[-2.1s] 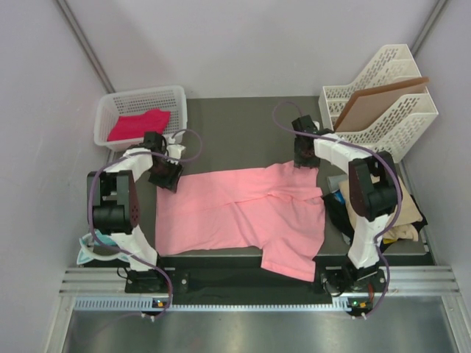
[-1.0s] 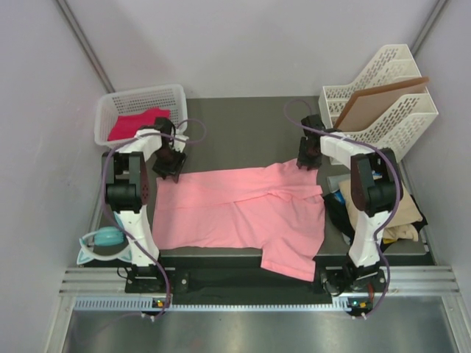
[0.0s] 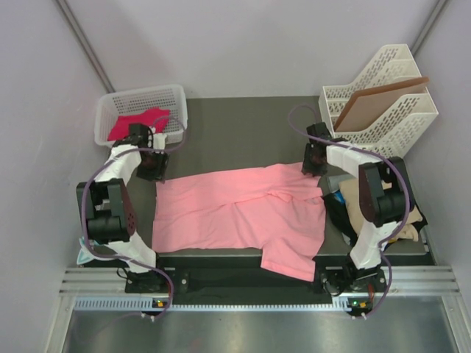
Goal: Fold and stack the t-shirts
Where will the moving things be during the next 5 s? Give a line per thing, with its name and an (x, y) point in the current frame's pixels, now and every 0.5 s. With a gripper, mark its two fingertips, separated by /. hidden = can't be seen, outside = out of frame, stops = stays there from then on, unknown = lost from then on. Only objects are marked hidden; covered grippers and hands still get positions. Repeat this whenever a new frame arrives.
pink t-shirt: (245, 213) (245, 213) (245, 213) (245, 213) (245, 213) (245, 213) (245, 213) (239, 208) (235, 204) (234, 201) (236, 196)
robot's left gripper: (153, 180)/(164, 182) (152, 190)/(161, 190) (154, 187)/(158, 187) (158, 182)/(163, 182) (158, 184)/(162, 183) (156, 183)/(164, 182) (161, 182)/(161, 182) (156, 161)/(156, 161) (159, 156)/(159, 156) (155, 160)/(155, 160) (157, 147)/(163, 148)
robot's right gripper: (306, 173)/(313, 175) (305, 174)/(311, 175) (302, 174)/(308, 175) (302, 174)/(308, 175) (303, 174)/(309, 174) (302, 174)/(308, 175) (302, 174)/(308, 175) (302, 178)/(306, 178) (298, 168)/(301, 169) (305, 165)/(307, 165) (307, 161)/(309, 161)

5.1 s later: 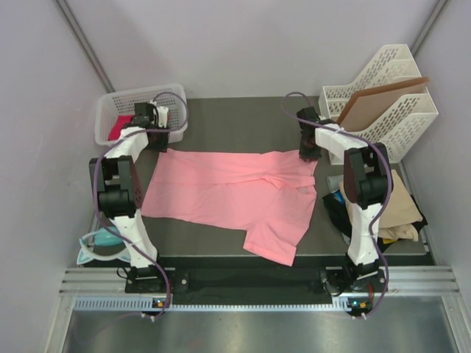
robot's left gripper: (155, 149)/(165, 150) (141, 147)/(161, 154) (151, 212)/(168, 221) (149, 211)/(166, 219) (149, 208)/(165, 216) (155, 211)/(161, 213) (157, 205)/(157, 205) (150, 213)/(162, 217) (154, 216)/(156, 217) (157, 214)/(157, 214) (154, 217)/(156, 218)
robot's right gripper: (306, 160)/(310, 161) (304, 145)/(324, 147) (297, 228)/(315, 226) (281, 247)/(296, 245) (283, 252)/(295, 251) (295, 250)/(295, 250) (300, 245)/(300, 245) (302, 241)/(302, 241) (304, 241)/(304, 241) stops

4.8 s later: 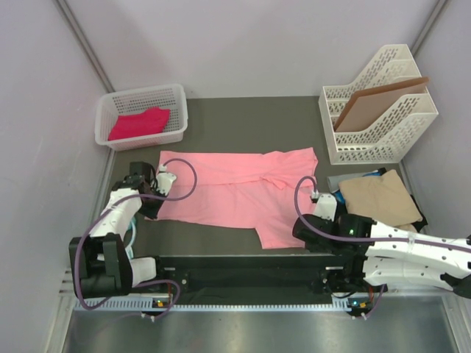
pink t-shirt: (240, 193) (240, 194) (240, 194) (241, 194) (242, 193) (243, 188) (242, 181) stops
robot's left gripper: (154, 216)/(156, 217) (152, 214)/(160, 219) (156, 217)/(160, 219) (158, 214)/(158, 214) (156, 213)/(156, 213) (156, 192)/(157, 192) (158, 184)/(159, 184) (167, 175)/(167, 176) (160, 164)/(167, 169) (152, 152)/(172, 165) (162, 179)/(178, 191)
robot's right gripper: (308, 241)/(308, 241) (308, 241)/(308, 241) (307, 242)/(307, 242) (310, 240)/(310, 240) (309, 239)/(309, 239) (314, 214)/(314, 214) (312, 194)/(312, 194) (316, 186)/(316, 186) (315, 179)/(315, 179) (311, 172)/(311, 172) (304, 152)/(305, 152)

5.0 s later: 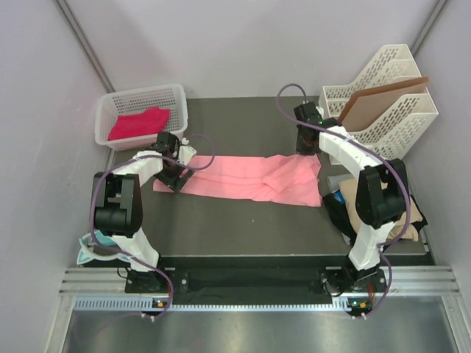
robot's left gripper: (162, 179)/(178, 191) (159, 184)/(175, 196) (166, 165)/(183, 176) (173, 180)/(189, 188) (172, 181)/(188, 189) (171, 181)/(187, 189) (169, 182)/(185, 190) (166, 184)/(182, 193) (161, 181)/(178, 190) (162, 170)/(179, 179) (174, 179)/(190, 187)
robot's right gripper: (305, 154)/(305, 154) (304, 154)/(321, 156) (284, 184)/(299, 183) (276, 190)/(287, 189) (252, 187)/(261, 185) (250, 189)/(258, 188) (255, 190)/(263, 189) (261, 176)/(268, 176) (262, 163)/(268, 163) (281, 156)/(288, 155) (285, 164)/(291, 163)

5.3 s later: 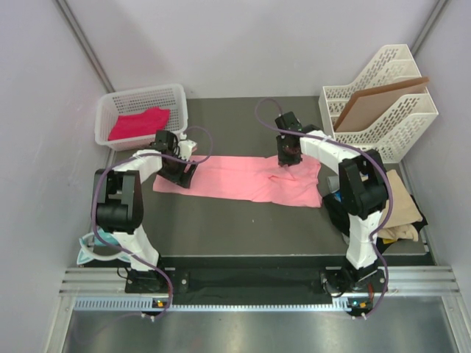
robot's right gripper: (282, 165)/(288, 165) (284, 167)/(284, 167) (284, 158)/(284, 158) (283, 152)/(283, 152) (279, 152)/(279, 152) (277, 150)/(283, 150) (280, 158)/(284, 158) (282, 165)/(282, 165) (277, 152)/(278, 152) (270, 152)/(271, 152) (261, 152)/(279, 151)

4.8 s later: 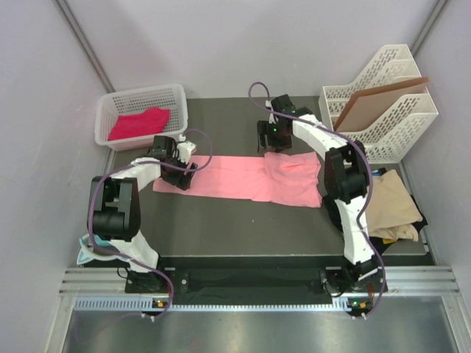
pink t-shirt: (242, 178) (242, 178) (242, 178) (242, 178) (242, 178) (242, 178) (243, 178) (245, 180) (231, 184) (230, 183) (243, 184)
robot's left gripper: (172, 178)/(188, 187) (169, 179)/(185, 187) (154, 169)/(172, 172) (151, 178)/(168, 177) (155, 172)/(171, 172) (160, 169)/(169, 170) (168, 172)/(168, 172) (170, 180)/(170, 180) (147, 184)/(147, 184) (159, 164)/(159, 164) (191, 168)/(191, 168)
robot's right gripper: (258, 153)/(274, 152) (278, 140)/(293, 140) (283, 176)/(291, 176) (283, 174)/(289, 175) (283, 175)/(289, 176) stops

